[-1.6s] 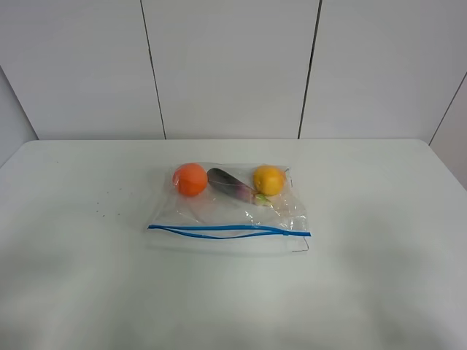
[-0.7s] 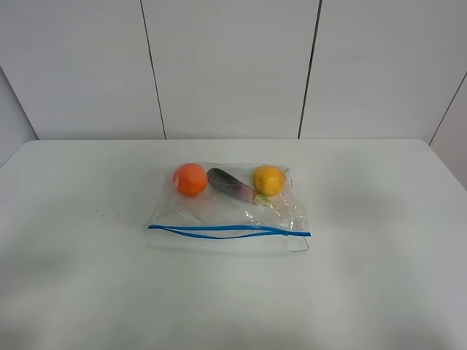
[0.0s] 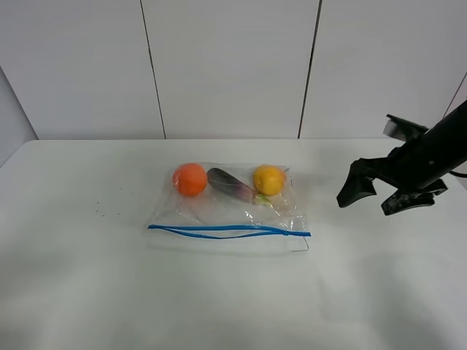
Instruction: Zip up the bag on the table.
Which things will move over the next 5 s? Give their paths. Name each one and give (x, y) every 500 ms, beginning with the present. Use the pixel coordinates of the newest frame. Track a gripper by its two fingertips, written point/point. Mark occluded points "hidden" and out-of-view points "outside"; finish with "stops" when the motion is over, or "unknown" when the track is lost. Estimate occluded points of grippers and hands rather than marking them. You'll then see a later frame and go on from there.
clear zip bag with blue zipper: (229, 201) (229, 201) (229, 201) (229, 201) (229, 201) (228, 200) (227, 199) (225, 192) (223, 183) stops
orange: (190, 179) (190, 179) (190, 179) (190, 179) (190, 179) (190, 178) (191, 177) (192, 174) (194, 170) stops
right gripper: (339, 204)/(383, 211) (321, 207)/(356, 218) (303, 209)/(329, 225) (285, 212)/(302, 232) (282, 216)/(292, 229) (283, 221)/(287, 227) (283, 222)/(285, 226) (282, 210)/(283, 214) (281, 193)/(282, 197) (281, 185)/(282, 190) (281, 184)/(281, 189)

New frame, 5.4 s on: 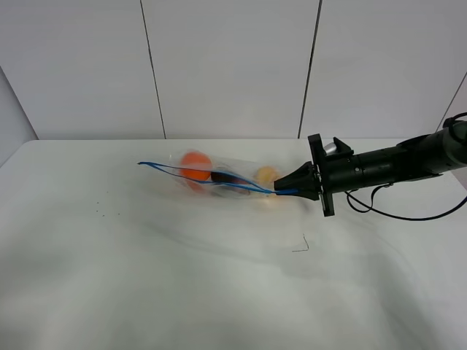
left gripper: outside outside outside outside (102, 0)/(131, 60) (230, 104)/(244, 157) (263, 154)/(273, 203) (272, 164)/(283, 209) (277, 176)/(284, 203) (277, 185)/(281, 197) (271, 187)/(274, 194)

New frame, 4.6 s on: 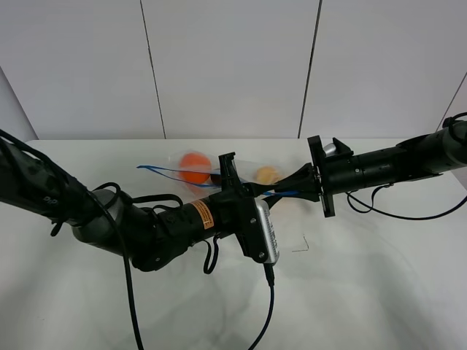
left gripper: (277, 187)/(281, 195) (269, 187)/(272, 194) (255, 184)/(257, 189) (218, 171)/(220, 176) (174, 162)/(176, 167) (145, 155)/(149, 162) (130, 154)/(141, 168) (118, 161)/(138, 177) (112, 167)/(131, 180) (92, 174)/(119, 181) (72, 181)/(108, 182)

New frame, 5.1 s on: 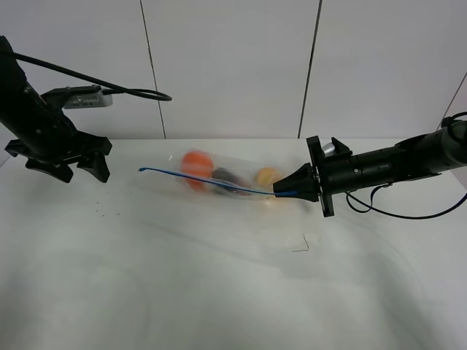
clear zip bag with blue zipper: (222, 179) (222, 180) (221, 180) (221, 181) (221, 181) (221, 181) (221, 184) (223, 196) (225, 209) stops
orange: (197, 167) (197, 168) (196, 168) (196, 168) (196, 168) (196, 169) (195, 170) (194, 174) stops
purple eggplant: (233, 183) (233, 183) (233, 184) (233, 184) (233, 184) (233, 184) (233, 185) (234, 189) (235, 193) stops
yellow pear: (270, 182) (270, 182) (269, 182) (269, 182) (269, 182) (269, 182) (269, 183) (270, 188) (270, 193) stops
right gripper: (273, 187)/(274, 193) (273, 189)/(275, 195) (273, 190)/(275, 196) (274, 191)/(276, 197) (274, 191)/(276, 197) (274, 191)/(276, 197) (274, 193)/(278, 201) (275, 199)/(287, 216) (286, 205)/(308, 230) (348, 207)/(379, 222) (409, 209)/(449, 213)

